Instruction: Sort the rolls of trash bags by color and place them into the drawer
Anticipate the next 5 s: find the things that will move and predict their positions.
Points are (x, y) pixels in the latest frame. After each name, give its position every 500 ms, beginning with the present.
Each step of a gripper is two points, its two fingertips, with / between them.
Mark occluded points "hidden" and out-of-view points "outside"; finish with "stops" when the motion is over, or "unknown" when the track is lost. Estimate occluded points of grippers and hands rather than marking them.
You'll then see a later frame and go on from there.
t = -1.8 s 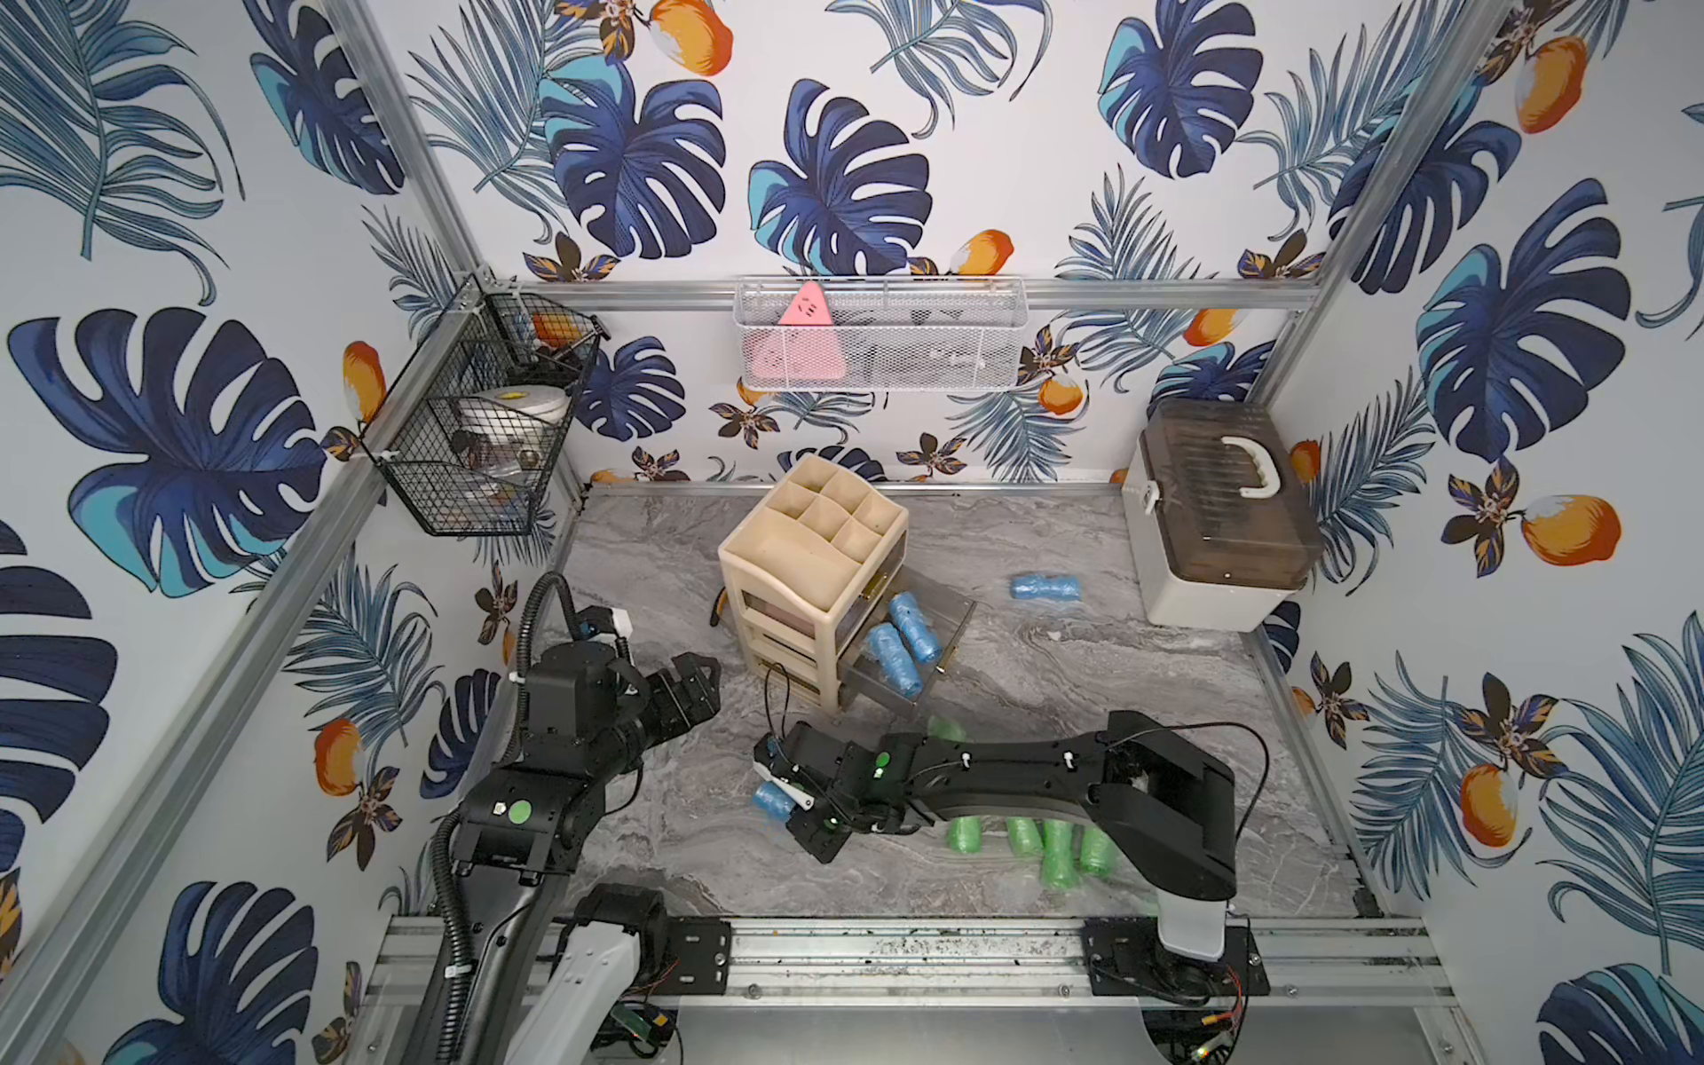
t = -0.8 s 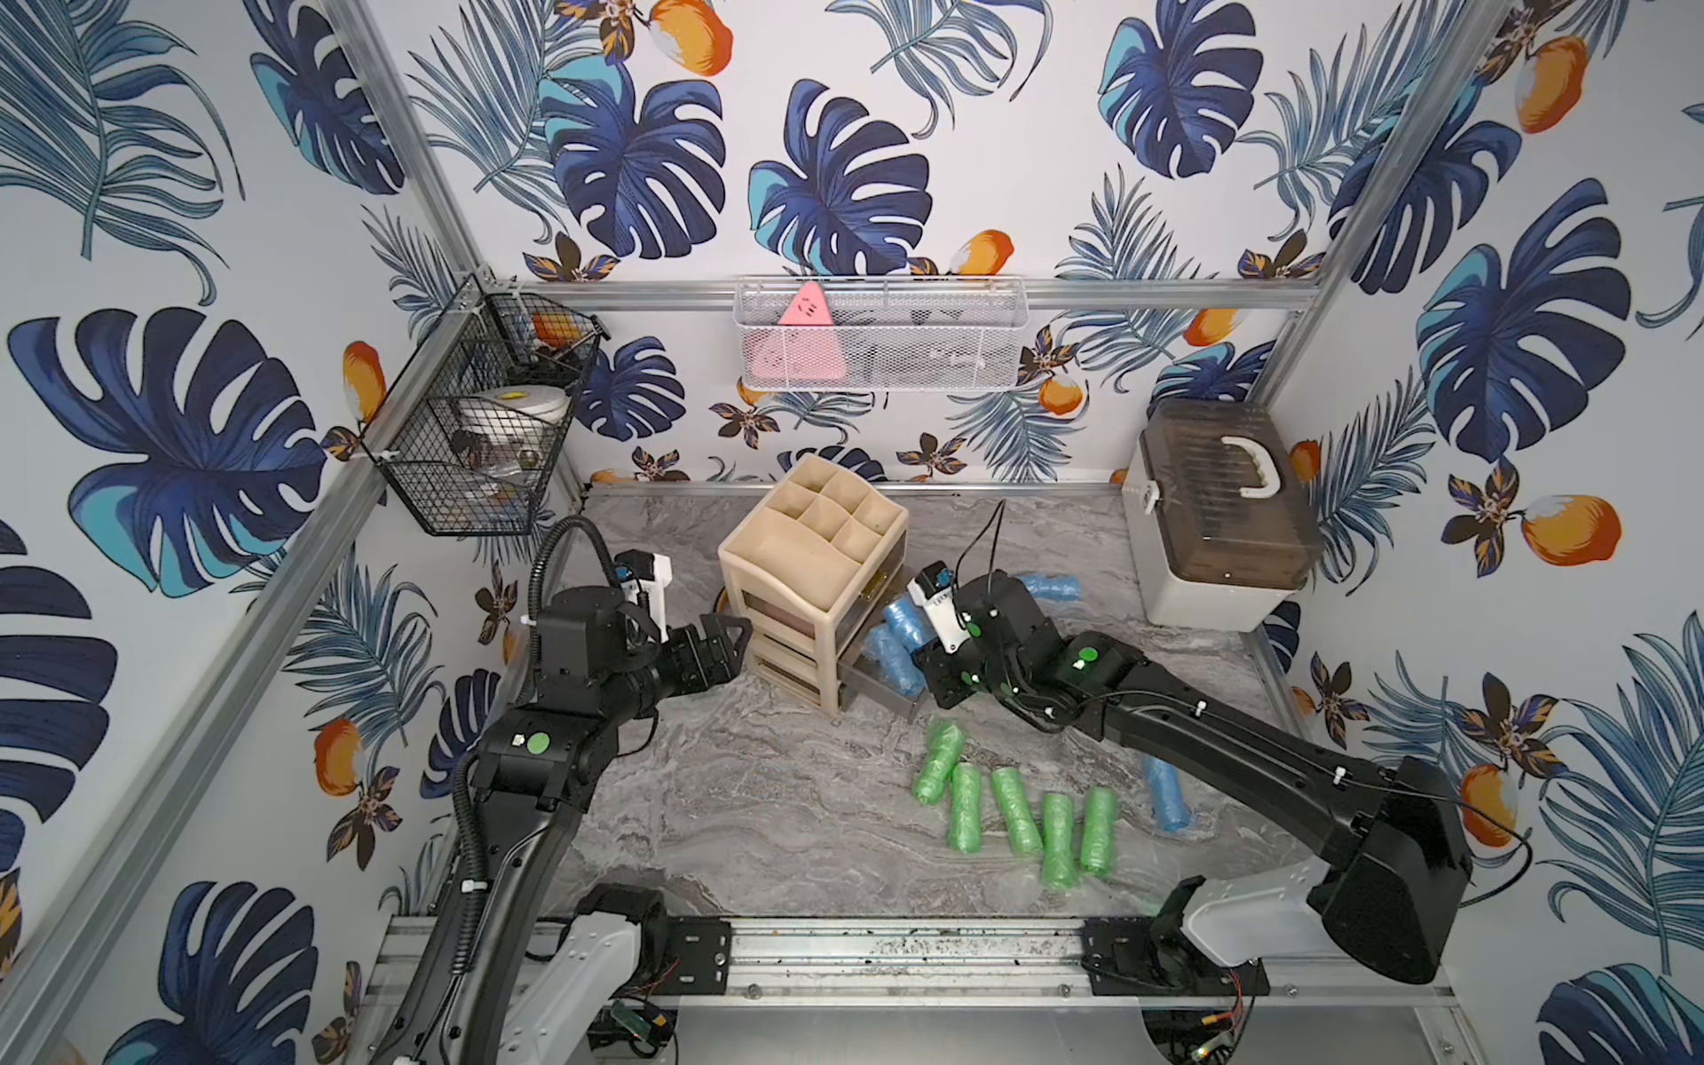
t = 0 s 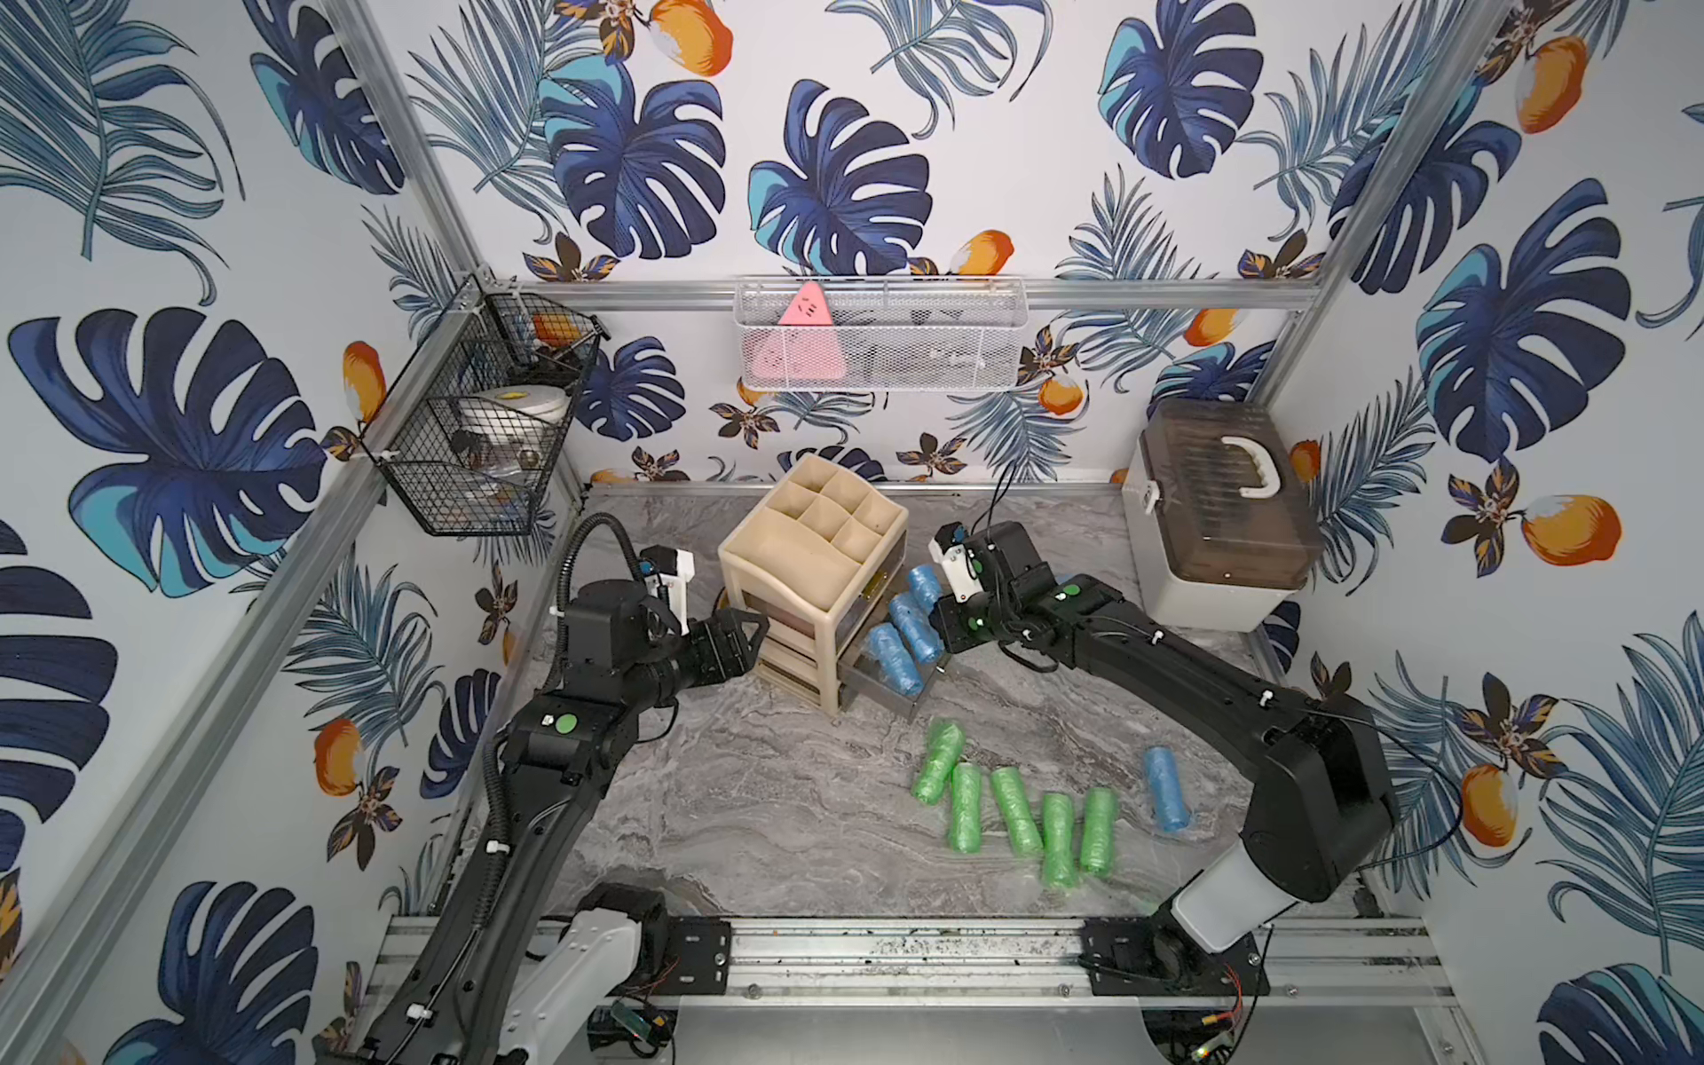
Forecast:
robot's right gripper: (932, 619)/(941, 616) (930, 613)/(939, 609) (917, 608)/(926, 604) (912, 637)/(928, 629) (914, 612)/(948, 600) (996, 577)/(1031, 582) (1052, 586)/(1082, 612) (1050, 583)/(1074, 611) (1047, 572)/(1067, 598) (1057, 588)/(1060, 592) (1034, 560)/(1040, 563)

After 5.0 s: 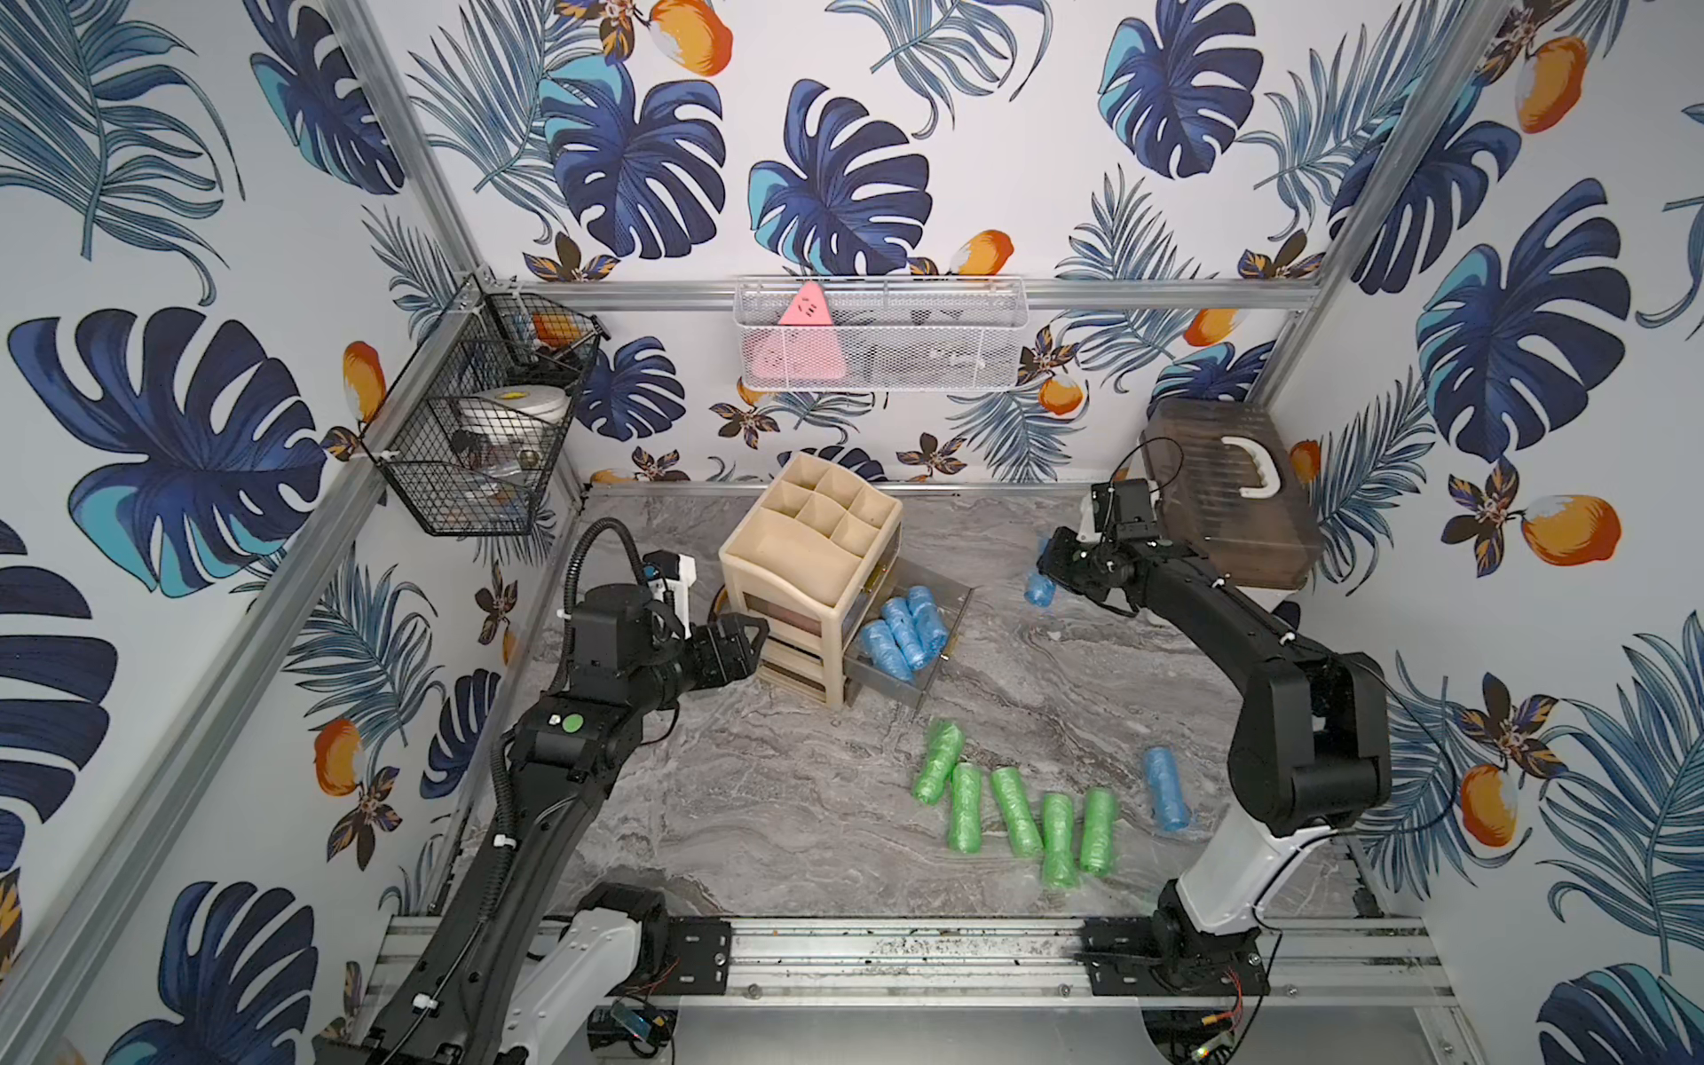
blue trash bag roll: (1046, 575) (954, 579) (916, 608) (906, 614) (899, 604) (889, 626) stops
robot's right gripper: (1039, 562)/(1046, 566) (945, 565)/(952, 568) (904, 589)/(910, 595) (890, 580)/(913, 604) (903, 594)/(915, 607) (880, 598)/(884, 603) (893, 593)/(901, 600) (886, 608)/(889, 611) stops

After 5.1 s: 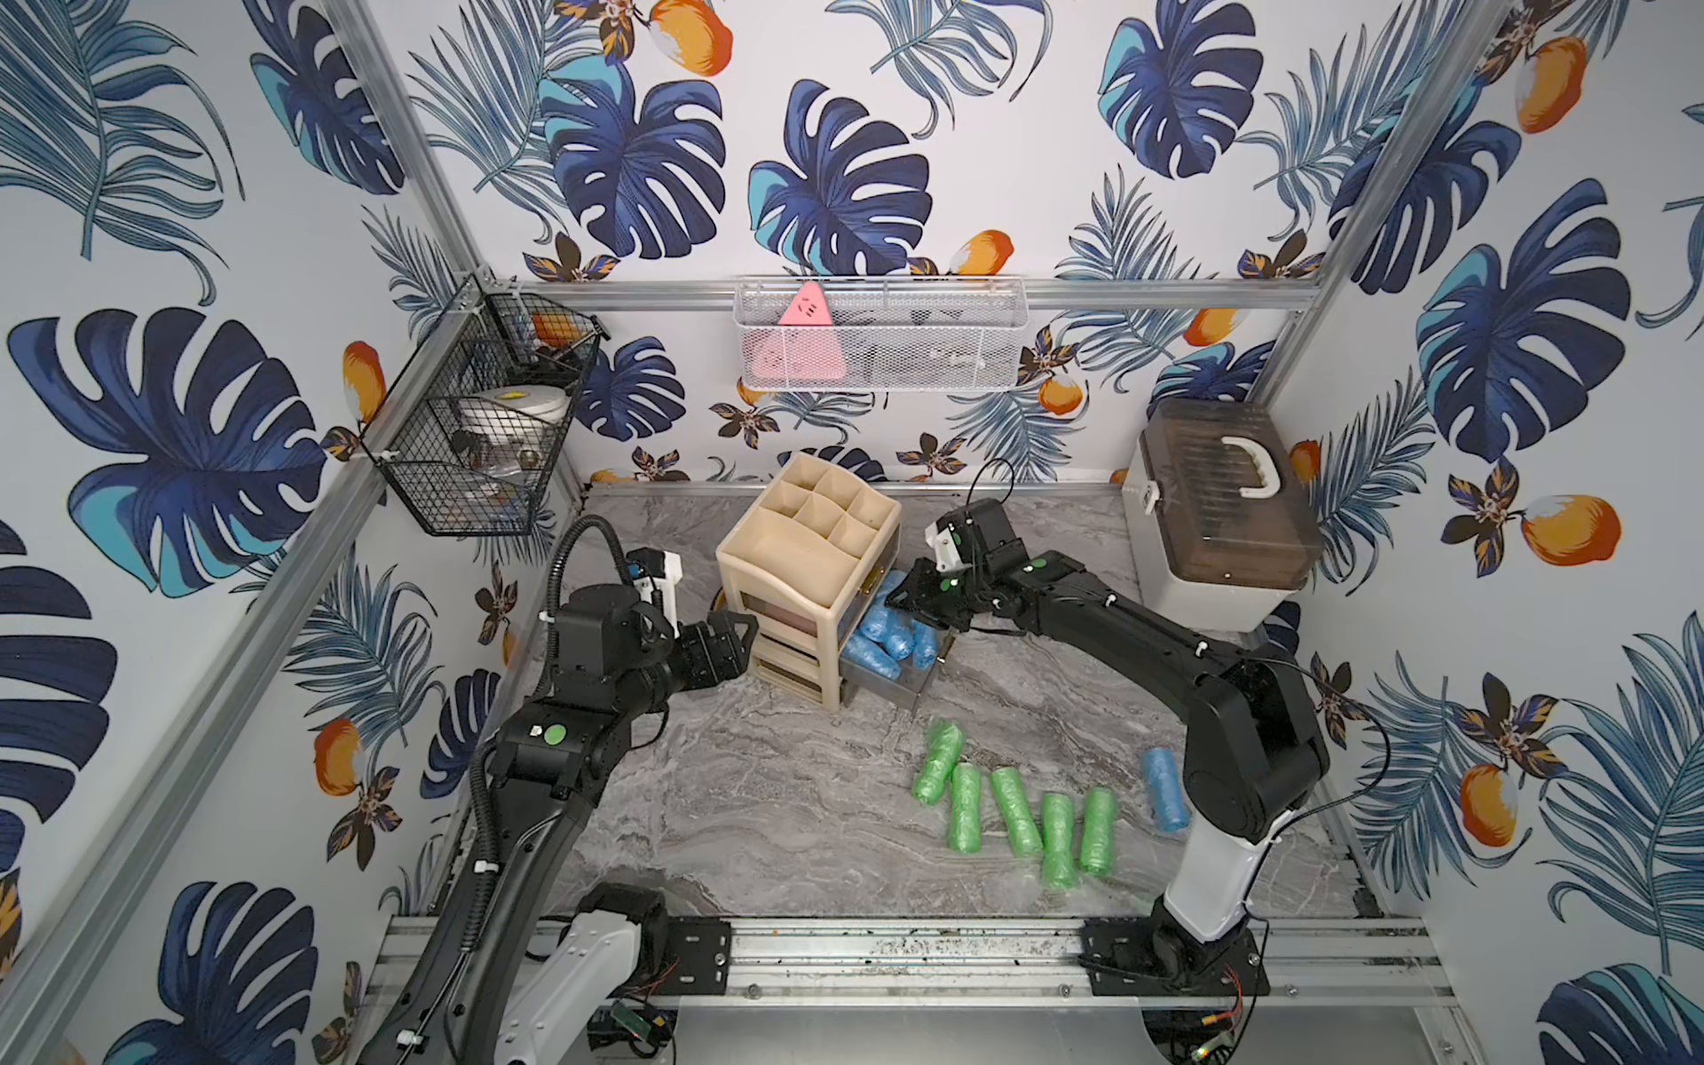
robot's left gripper: (703, 632)/(756, 622) (705, 631)/(757, 621) (704, 617)/(757, 607) (699, 589)/(755, 580) (684, 555)/(742, 543) (692, 548)/(749, 534) (703, 548)/(756, 535) (706, 546)/(757, 532) (694, 542)/(740, 524) stops
robot's right gripper: (888, 601)/(899, 606) (912, 590)/(926, 594) (892, 612)/(905, 616) (920, 577)/(936, 583) (1014, 587)/(1028, 596) (1010, 620)/(1021, 627) (1033, 640)/(1055, 648) (1127, 703)/(1183, 731) (1134, 752)/(1185, 780) (1141, 773)/(1142, 773) (1121, 717)/(1156, 737)

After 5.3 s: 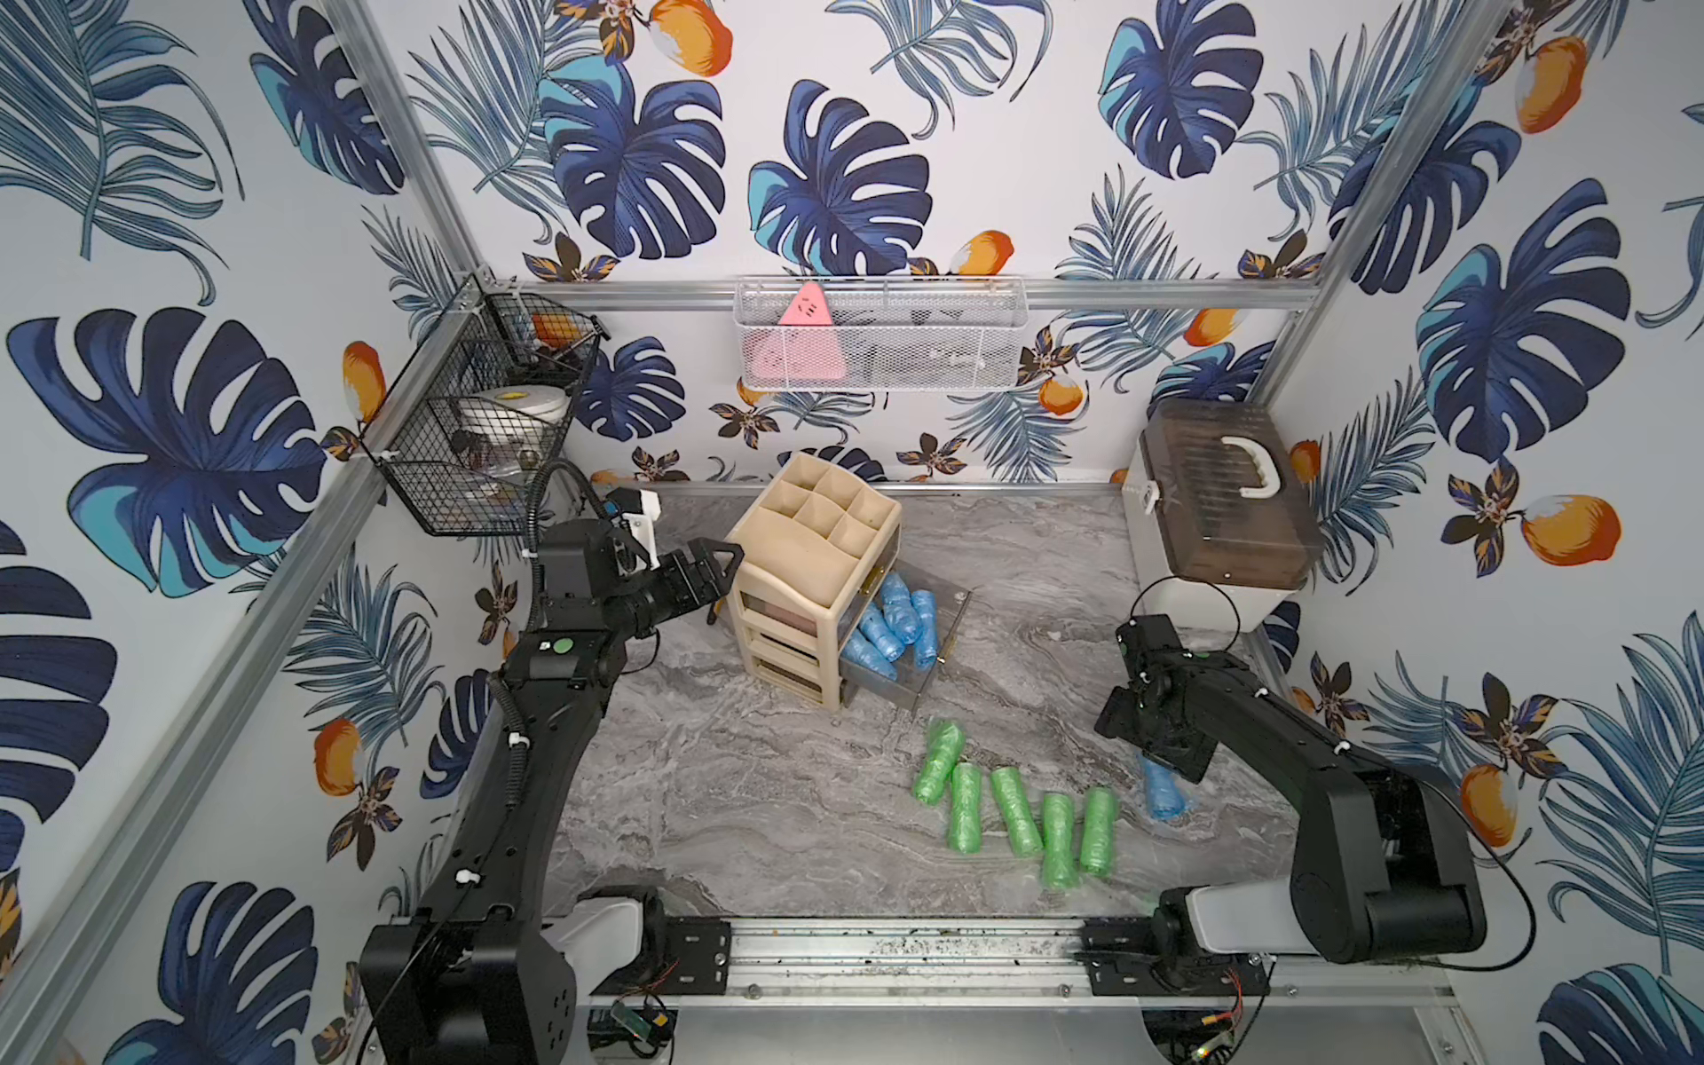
blue trash bag roll: (1161, 777) (1137, 766) (1113, 735) (998, 607) (913, 628) (919, 644) (924, 660) (929, 676) (915, 657) stops
robot's left gripper: (697, 568)/(740, 550) (699, 569)/(742, 550) (700, 576)/(742, 557) (699, 602)/(743, 584) (693, 603)/(739, 585) (692, 603)/(738, 585) (689, 593)/(736, 575) (683, 570)/(732, 552) (681, 552)/(731, 534) (704, 542)/(760, 534) (712, 540)/(757, 534)
robot's right gripper: (1119, 735)/(1181, 767) (1114, 753)/(1143, 770) (1108, 723)/(1116, 728) (985, 600)/(993, 602) (895, 615)/(902, 617) (901, 632)/(930, 647) (924, 628)/(929, 630) (916, 637)/(917, 637) (894, 604)/(897, 605) (897, 589)/(908, 593) (974, 626)/(987, 630)

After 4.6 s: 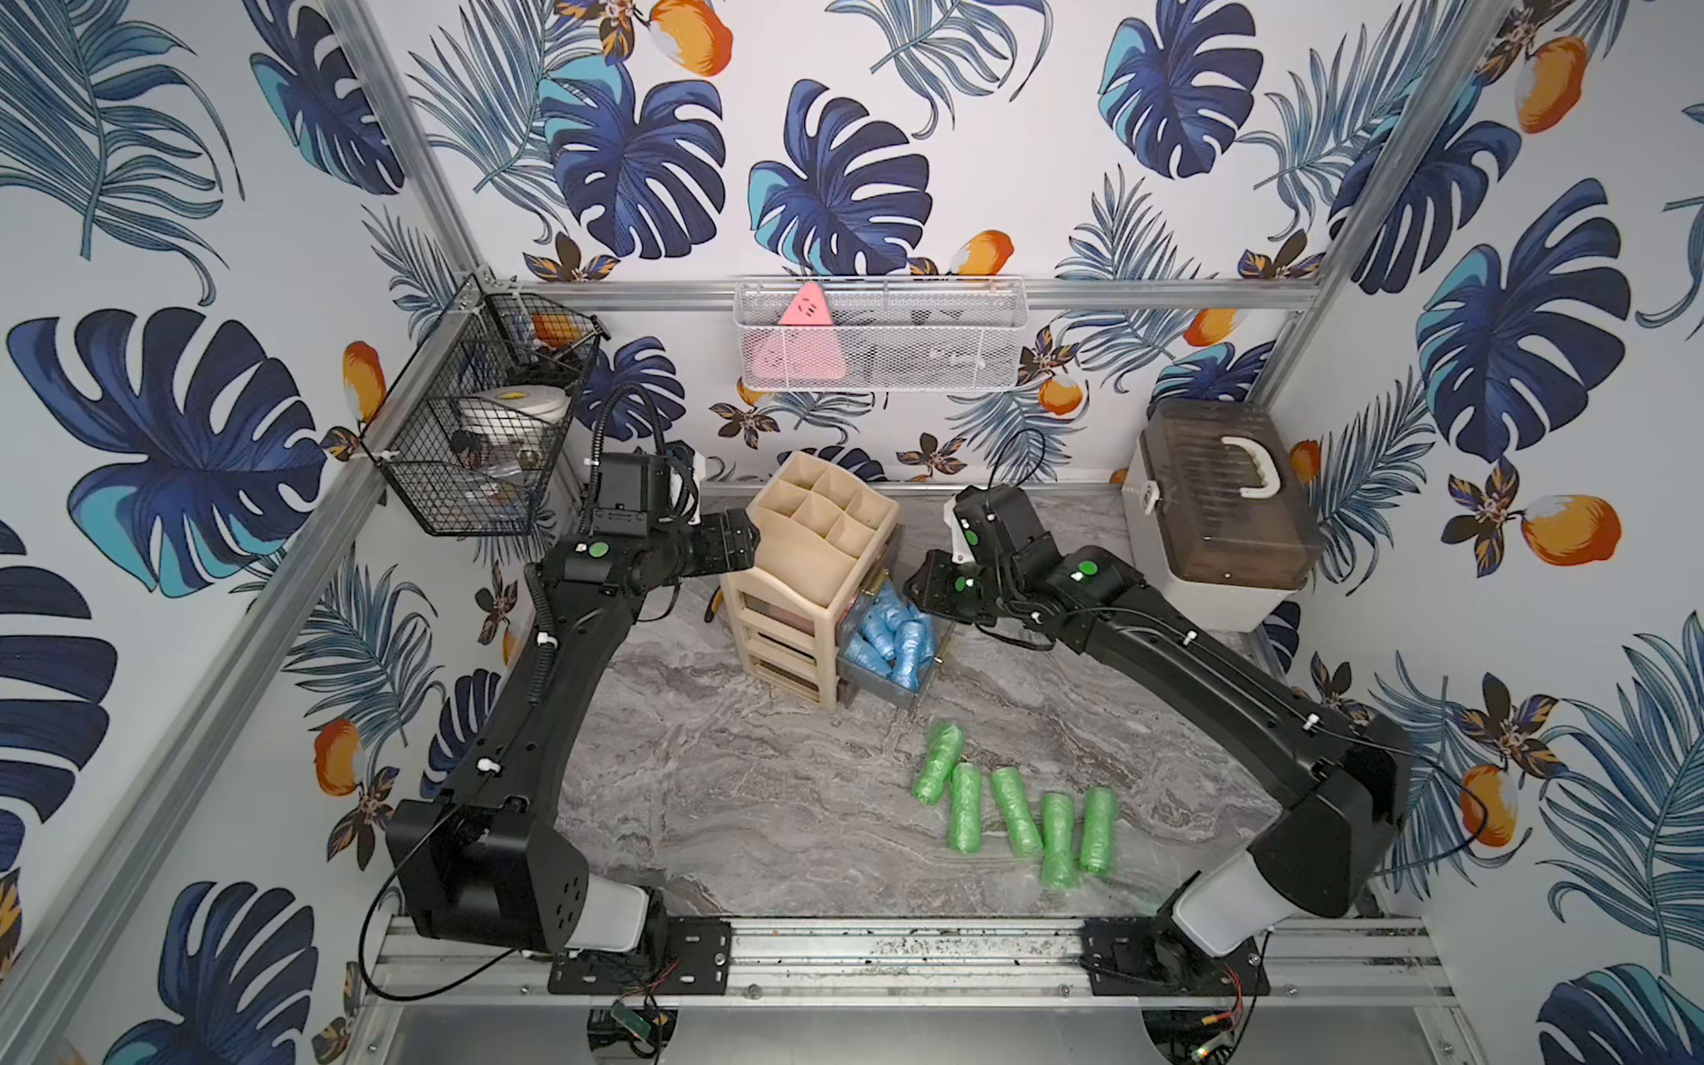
blue trash bag roll: (924, 628) (922, 626) (912, 622) (889, 613) (865, 604) hidden hidden hidden hidden hidden hidden
blue trash bag roll: (911, 650) (909, 650) (899, 646) (876, 637) (852, 631) hidden hidden hidden hidden hidden hidden
translucent gray drawer: (900, 639) (900, 639) (891, 636) (868, 628) (844, 620) stops
robot's left gripper: (702, 542)/(758, 534) (715, 539)/(757, 534) (718, 537)/(760, 532) (722, 539)/(763, 534) (724, 537)/(764, 532) (725, 535)/(765, 530) (731, 535)/(767, 531) (743, 540)/(779, 537) stops
robot's right gripper: (905, 587)/(918, 591) (976, 648)/(985, 650) (945, 656)/(952, 659) (911, 640)/(918, 643) (876, 627)/(883, 629) (849, 627)/(855, 630) (872, 633)/(890, 638) (886, 642)/(899, 651) (881, 637)/(896, 651) stops

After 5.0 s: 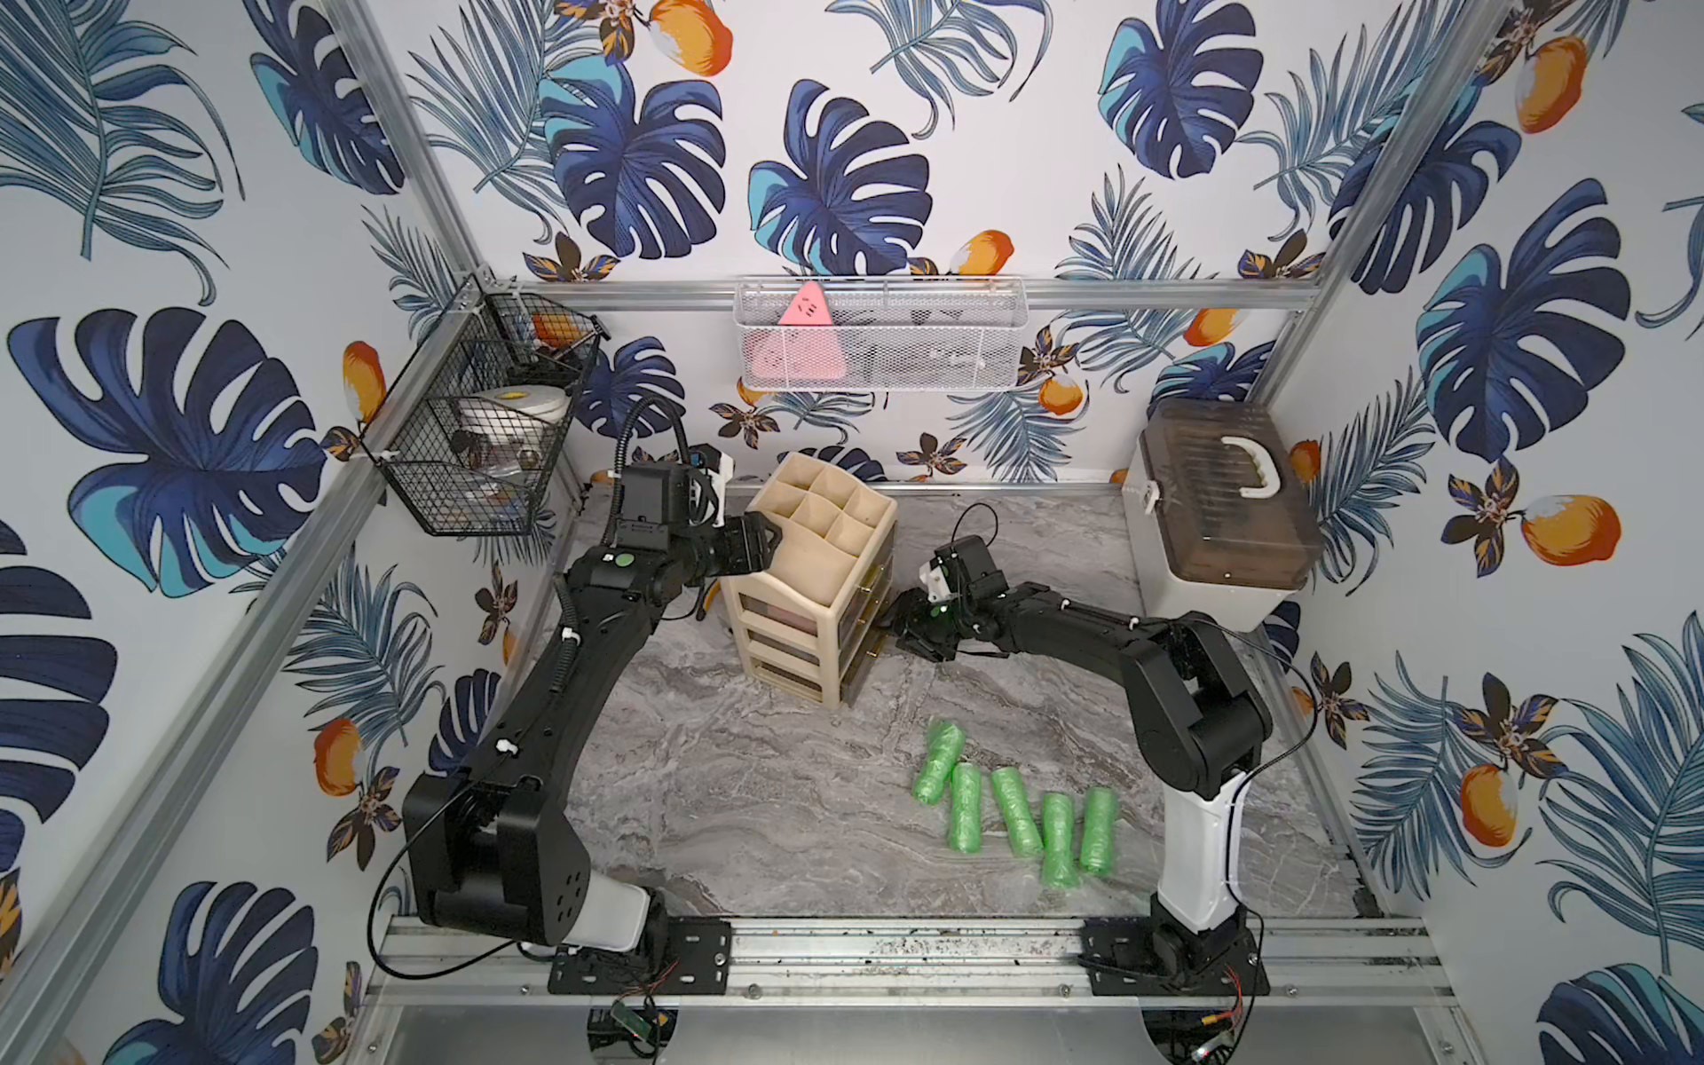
green trash bag roll: (1014, 809) (1014, 809) (1014, 809) (1014, 809) (1014, 809) (1014, 809) (1014, 809) (1014, 809) (1012, 800) (959, 723) (909, 672)
translucent gray drawer: (839, 639) (863, 647) (889, 652) stops
robot's left gripper: (744, 541)/(782, 538) (743, 542)/(782, 538) (743, 542)/(782, 538) (742, 544)/(784, 540) (729, 547)/(778, 542) (717, 559)/(769, 555) (717, 602)/(769, 597) stops
robot's right gripper: (873, 627)/(895, 642) (899, 633)/(913, 642) (929, 641)/(944, 650) (938, 640)/(953, 649) (978, 625)/(1008, 637) (1013, 688)/(1050, 695) (1005, 758)/(1039, 762) (994, 798)/(1029, 798) (1002, 793)/(1017, 793) (953, 710)/(964, 712) (891, 648)/(901, 651)

